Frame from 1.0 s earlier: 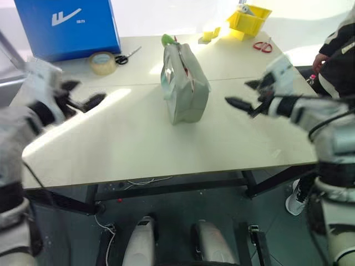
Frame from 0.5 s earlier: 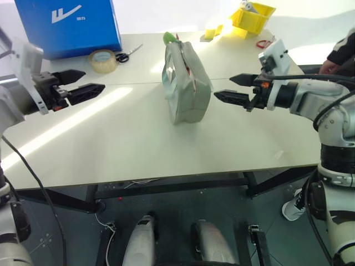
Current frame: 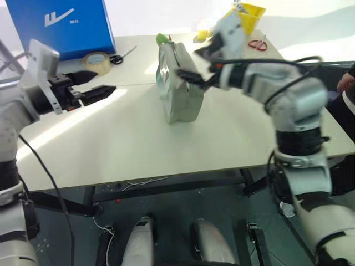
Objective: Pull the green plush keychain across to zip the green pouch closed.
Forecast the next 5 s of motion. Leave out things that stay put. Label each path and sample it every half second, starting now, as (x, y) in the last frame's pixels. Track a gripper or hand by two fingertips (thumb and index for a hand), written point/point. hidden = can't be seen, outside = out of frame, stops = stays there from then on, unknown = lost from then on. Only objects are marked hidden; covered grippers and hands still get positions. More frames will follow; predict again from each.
green zipper pouch: (181, 83) (181, 83) (180, 88) (189, 95) (191, 96) (188, 100) (179, 108) (171, 114) (169, 113) (166, 112) (165, 111)
green plush keychain: (163, 40) (163, 40) (142, 58) (147, 73) (148, 75) (144, 82) (132, 96) (123, 109) (120, 108) (116, 107) (116, 98)
left gripper: (98, 74)/(116, 88) (119, 82)/(136, 100) (119, 82)/(136, 99) (119, 83)/(136, 100) (117, 83)/(135, 100) (115, 83)/(133, 99) (110, 80)/(128, 97) (105, 79)/(124, 96) (111, 88)/(128, 105) (116, 98)/(131, 116) (119, 101)/(121, 105)
right gripper: (194, 52)/(176, 72) (169, 77)/(164, 87) (188, 81)/(184, 86) (202, 75)/(199, 88) (187, 68)/(185, 85) (184, 80)/(183, 90) (175, 85)/(176, 104) (178, 80)/(177, 108) (203, 84)/(200, 103) (207, 101)/(204, 107) (207, 101)/(204, 107)
human hand: (345, 85)/(339, 93) (338, 81)/(334, 90) (329, 74)/(324, 82) (330, 76)/(326, 84) (332, 80)/(327, 88) (329, 78)/(325, 87) (333, 81)/(329, 90) (336, 83)/(332, 91) outside (332, 79)/(328, 88) (332, 80)/(328, 89)

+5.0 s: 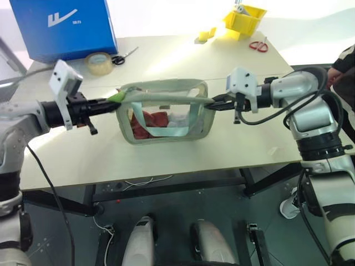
green plush keychain: (116, 98) (121, 88) (144, 84) (150, 91) (150, 91) (148, 90) (147, 88) (146, 86) (188, 67) (215, 86) (210, 121)
left gripper: (119, 101)/(121, 105) (124, 90)/(126, 94) (139, 84)/(145, 96) (132, 93)/(142, 111) (122, 109)/(126, 115) (121, 108)/(124, 113) (120, 107)/(123, 111) (120, 106)/(123, 110) (121, 106)/(123, 110) (122, 106)/(124, 110) (124, 105)/(126, 109)
right gripper: (207, 101)/(204, 107) (206, 102)/(202, 108) (203, 101)/(200, 108) (202, 101)/(199, 108) (202, 101)/(199, 108) (183, 91)/(179, 105) (160, 80)/(154, 102) (143, 76)/(139, 96) (185, 61)/(182, 69) (213, 82)/(209, 87) (206, 118)/(204, 124)
human hand: (332, 80)/(328, 89) (326, 75)/(322, 83) (331, 83)/(327, 91) (330, 81)/(326, 90) (329, 80)/(325, 88) (331, 83)/(326, 91) (331, 83)/(327, 91) (333, 84)/(328, 93) (334, 81)/(329, 89) (332, 80)/(327, 88) (334, 84)/(329, 93)

